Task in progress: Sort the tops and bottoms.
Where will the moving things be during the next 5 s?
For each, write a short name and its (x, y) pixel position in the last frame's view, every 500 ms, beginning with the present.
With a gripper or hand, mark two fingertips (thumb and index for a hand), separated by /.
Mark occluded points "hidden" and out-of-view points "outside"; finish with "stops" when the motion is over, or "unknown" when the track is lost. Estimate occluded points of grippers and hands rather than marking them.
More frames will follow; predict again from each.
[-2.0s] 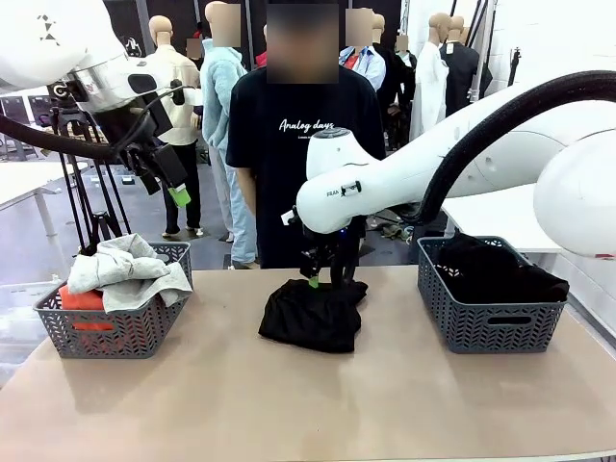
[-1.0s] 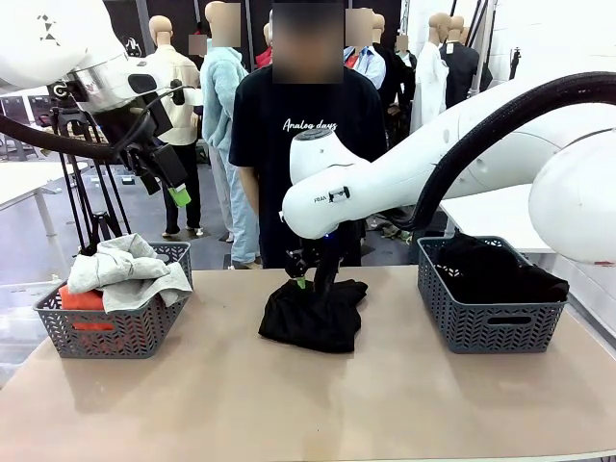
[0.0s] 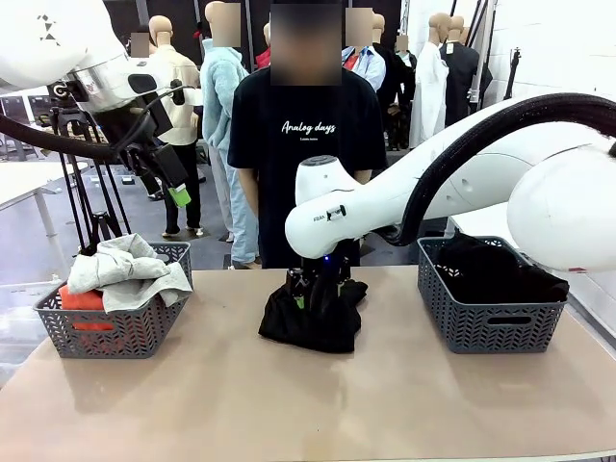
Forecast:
black garment: (312, 316) (312, 316) (312, 316) (312, 316) (313, 316) (311, 316) (311, 311) (311, 302) (312, 289) (318, 244) (325, 216)
robot's right gripper: (336, 296)/(303, 306) (340, 301)/(307, 311) (339, 305)/(310, 315) (332, 310)/(319, 314) (328, 314)/(325, 315) (323, 312)/(320, 313) (323, 300)/(320, 302) (311, 237)/(307, 238) (315, 246)/(312, 248) (319, 201)/(316, 203) (325, 120)/(321, 122)

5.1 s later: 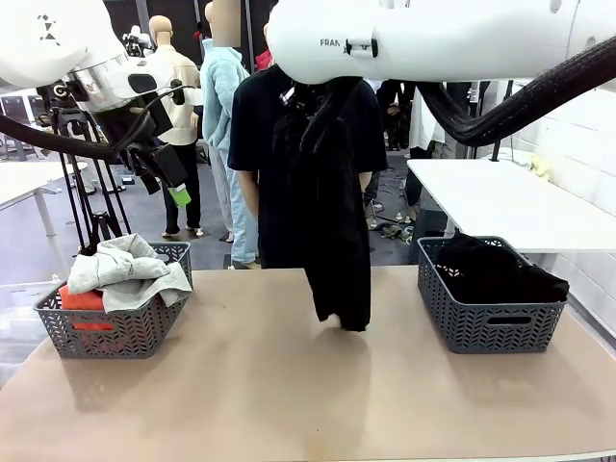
black garment: (326, 214) (314, 249) (318, 270) (323, 295) (324, 304) stops
robot's right gripper: (322, 123)/(318, 125) (317, 173)/(313, 175) (330, 201)/(326, 202) (338, 263)/(335, 265) (332, 272)/(326, 275) (330, 249)/(307, 260) (352, 231)/(315, 242) (357, 243)/(321, 254) (373, 263)/(336, 267) (364, 282)/(328, 283) (362, 291)/(327, 295)

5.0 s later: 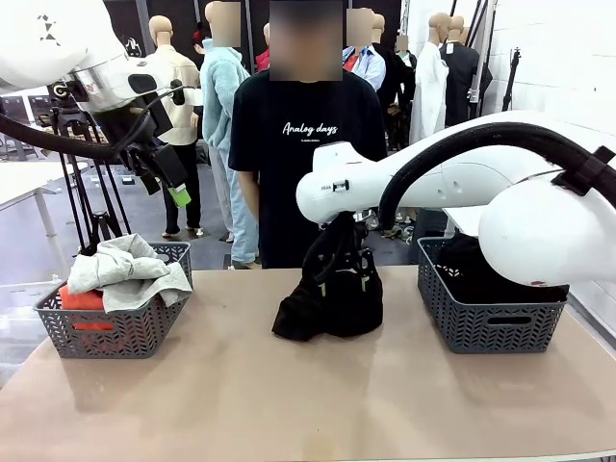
black garment: (329, 305) (329, 306) (329, 307) (328, 302) (326, 292) (322, 278) (313, 241) (303, 205) (305, 183) stops
robot's right gripper: (362, 291)/(327, 295) (357, 294)/(338, 296) (349, 296)/(346, 296) (346, 283)/(344, 283) (333, 217)/(330, 218) (340, 240)/(337, 240) (332, 175)/(329, 175) (316, 107)/(313, 107) stops

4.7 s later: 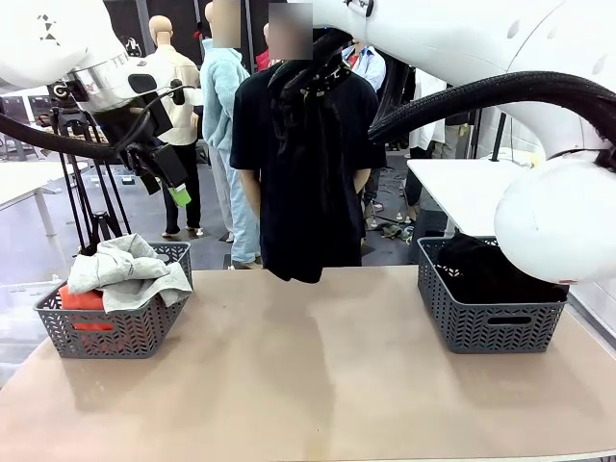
black garment: (302, 184) (310, 184) (311, 184) (309, 184) (307, 184) (317, 180) (366, 159) (415, 138) (440, 143) (449, 166) (452, 193)
hand on the left: outside (261, 260)/(258, 268) (260, 264)/(256, 271) (259, 268)/(254, 276) (259, 271)/(254, 279) (260, 272)/(255, 280) (265, 270)/(260, 277) (269, 268)/(265, 274) (272, 263)/(268, 270) (274, 258)/(270, 265) outside
hand on the right: outside (415, 256)/(426, 261) (437, 214)/(449, 223) (459, 173)/(472, 187) (458, 178)/(469, 194) (459, 174)/(470, 190) (460, 171)/(469, 187) (461, 168)/(468, 183) (437, 192)/(444, 204) (397, 236)/(404, 241) outside
robot's right gripper: (313, 104)/(310, 104) (313, 104)/(310, 104) (313, 104)/(310, 104) (313, 104)/(310, 104) (313, 104)/(310, 104) (315, 103)/(312, 102) (407, 39)/(403, 39) (459, 33)/(456, 33) (451, 35)/(448, 35) (467, 65)/(464, 65) (469, 134)/(466, 133)

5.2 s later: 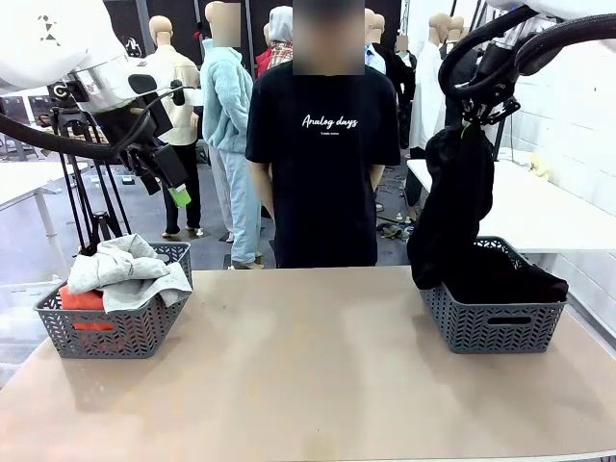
black garment: (452, 205) (453, 208) (469, 245) (462, 257) stops
robot's right gripper: (470, 140)/(467, 139) (475, 147)/(472, 146) (507, 207)/(504, 207) (472, 245)/(469, 244) (480, 240)/(474, 239) (494, 228)/(466, 225) (505, 213)/(464, 210) stops

